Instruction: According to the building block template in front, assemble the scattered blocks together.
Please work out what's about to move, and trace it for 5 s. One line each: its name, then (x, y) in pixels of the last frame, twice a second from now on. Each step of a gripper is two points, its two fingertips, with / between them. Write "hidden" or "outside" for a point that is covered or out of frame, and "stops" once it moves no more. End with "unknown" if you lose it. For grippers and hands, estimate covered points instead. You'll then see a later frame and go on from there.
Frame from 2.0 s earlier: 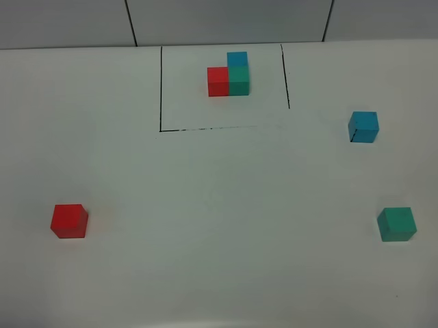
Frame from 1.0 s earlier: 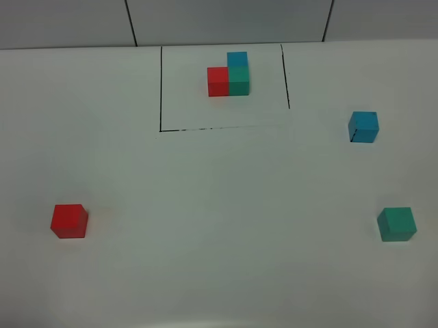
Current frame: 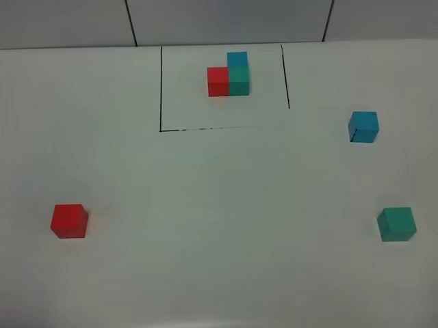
red cube: (69, 221) (69, 221) (69, 221) (69, 221) (69, 221) (69, 221) (69, 221) (65, 222) (65, 213) (121, 186) (183, 180)
left gripper: outside outside (26, 199)/(0, 207) (44, 202)/(2, 208) (62, 204)/(3, 208) (74, 212)/(18, 217) (84, 219)/(30, 226) (77, 222)/(40, 226) (75, 212)/(43, 211) (126, 190)/(109, 177) (185, 190)/(179, 171)

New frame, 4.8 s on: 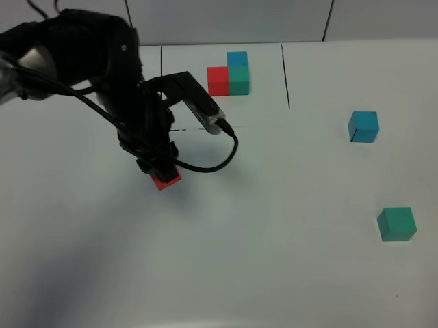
red cube: (164, 175) (204, 186) (214, 190) stops
left gripper: (167, 180)/(158, 165) (205, 200)/(202, 177) (214, 206)/(212, 181) (215, 207)/(213, 182) (215, 207)/(214, 182) (216, 200)/(214, 171) (170, 156)/(159, 128) (77, 121)/(39, 107) outside outside outside

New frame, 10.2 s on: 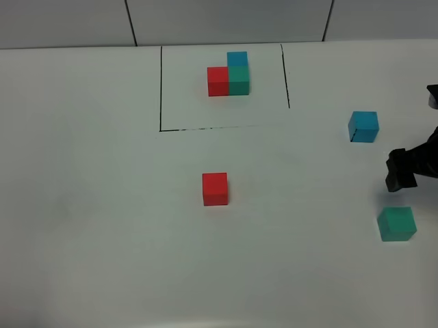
green cube: (397, 224) (397, 224) (397, 224) (392, 226) (363, 206) (303, 174) (277, 173) (261, 181) (250, 187) (244, 189) (244, 189)
right gripper: (391, 190)/(437, 189) (391, 212)/(437, 210) (374, 228)/(435, 224) (378, 229)/(416, 226) (353, 219)/(372, 200) (308, 191)/(308, 166) (284, 191)/(281, 166) (268, 199)/(265, 173) (257, 205)/(253, 179) (251, 208)/(248, 182) (250, 209)/(248, 182)

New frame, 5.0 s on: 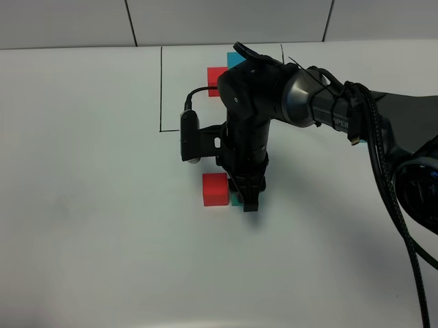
right gripper: (250, 209)/(248, 182) (248, 210)/(246, 183) (248, 211)/(245, 183) (247, 211)/(245, 183) (248, 203)/(248, 175) (251, 187)/(256, 158) (267, 167)/(280, 140) (321, 135)/(357, 120) (367, 107)/(423, 103) (343, 124)/(395, 117) (350, 129)/(382, 122)

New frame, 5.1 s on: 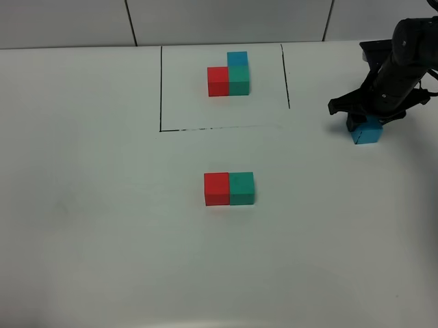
blue cube: (365, 128) (307, 118) (259, 134) (250, 147) (246, 154) (242, 161) (239, 167) stops
right gripper: (351, 130)/(381, 123) (292, 118)/(322, 112) (243, 135)/(274, 130) (233, 147)/(265, 143) (230, 155)/(261, 151) (226, 162)/(257, 159) (223, 168)/(254, 165) (223, 168)/(254, 166) (224, 169)/(254, 166) (222, 169)/(255, 166) (206, 158)/(270, 146)

